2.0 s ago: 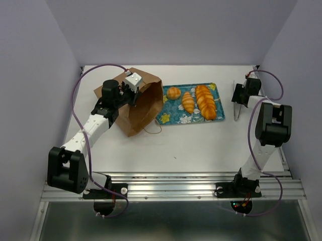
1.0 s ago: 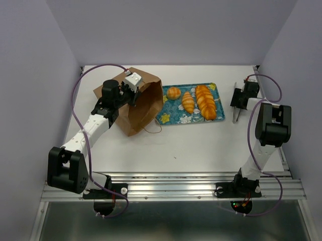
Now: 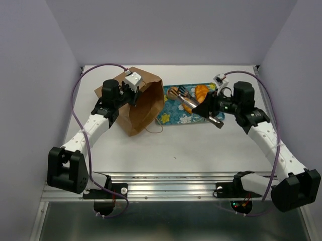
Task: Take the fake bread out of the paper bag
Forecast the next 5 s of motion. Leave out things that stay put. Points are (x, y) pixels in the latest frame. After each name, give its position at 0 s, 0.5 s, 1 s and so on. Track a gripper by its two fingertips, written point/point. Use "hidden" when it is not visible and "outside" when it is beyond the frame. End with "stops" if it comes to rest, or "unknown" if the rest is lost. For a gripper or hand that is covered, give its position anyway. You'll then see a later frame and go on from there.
brown paper bag: (132, 100) (132, 100) (132, 100) (132, 98) (131, 97) (133, 97) (139, 97) (146, 94) (128, 95) (129, 94) (126, 93)
metal tongs: (197, 106) (172, 107) (151, 106) (143, 104) (138, 104) (138, 104) (144, 105) (156, 111) (153, 111) (176, 121) (192, 102)
crescent-shaped croissant: hidden hidden hidden hidden hidden hidden hidden hidden hidden (158, 100) (179, 81)
robot's left gripper: (142, 92)/(142, 92) (143, 91)/(143, 91) (142, 90)/(142, 90) (143, 89)/(143, 89) (143, 88)/(143, 88) (147, 91)/(147, 91) (147, 90)/(147, 90) (148, 87)/(148, 87) (143, 89)/(143, 89) (142, 85)/(142, 85) (138, 84)/(138, 84)
robot's right gripper: (192, 110)/(198, 107) (163, 114)/(170, 110) (149, 109)/(157, 106) (138, 107)/(146, 106) (133, 113)/(140, 111) (132, 116)/(137, 114) (140, 117)/(141, 117) (151, 119)/(153, 118) (152, 116)/(154, 115) (172, 130)/(174, 130) (198, 99)/(200, 98)

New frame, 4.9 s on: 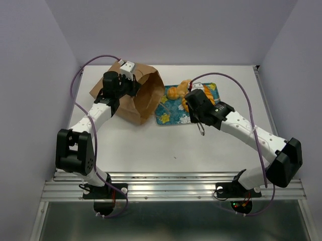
brown paper bag: (128, 93) (120, 94) (110, 99) (107, 102) (107, 104) (107, 104) (105, 105) (103, 107) stops
metal tongs: (194, 111) (186, 80) (193, 82) (195, 88) (193, 95) (190, 100) (190, 103) (191, 107) (192, 113) (194, 119) (204, 93)
crescent-shaped croissant: (184, 87) (165, 63) (170, 79) (171, 90) (169, 96) (167, 100) (167, 101) (169, 105) (170, 108) (170, 115) (172, 115)
robot's left gripper: (140, 84)/(140, 84) (132, 83)/(132, 83) (121, 88)/(121, 88) (119, 90)/(119, 90) (122, 90)/(122, 90) (120, 93)/(120, 93) (119, 95)/(119, 95) (118, 96)/(118, 96) (117, 99)/(117, 99) stops
robot's right gripper: (194, 114)/(196, 114) (192, 67)/(194, 66) (202, 88)/(202, 86) (204, 84)/(204, 83) (198, 99)/(197, 98) (195, 97)/(195, 96) (193, 101)/(193, 100) (195, 107)/(195, 104) (196, 116)/(194, 110) (200, 123)/(198, 115) (198, 94)/(200, 87)

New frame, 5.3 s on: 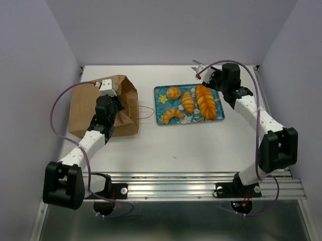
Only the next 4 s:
brown paper bag: (104, 106) (106, 99) (116, 89) (122, 84) (125, 84) (137, 80) (130, 84) stops
metal tongs: (211, 75) (237, 78) (234, 91) (232, 99) stops
robot's left gripper: (119, 96)/(119, 96) (121, 86)/(121, 86) (120, 74)/(120, 74) (112, 66)/(112, 66) (117, 67)/(117, 67) (120, 66)/(120, 66) (116, 70)/(116, 70) (109, 72)/(113, 63) (91, 57)/(104, 49)
robot's right gripper: (212, 80)/(215, 73) (232, 78)/(239, 77) (231, 91)/(238, 93) (227, 101)/(241, 104) (228, 101)/(243, 104) (230, 102)/(246, 105) (231, 102)/(246, 106) (233, 101)/(249, 105) (239, 92)/(254, 99)

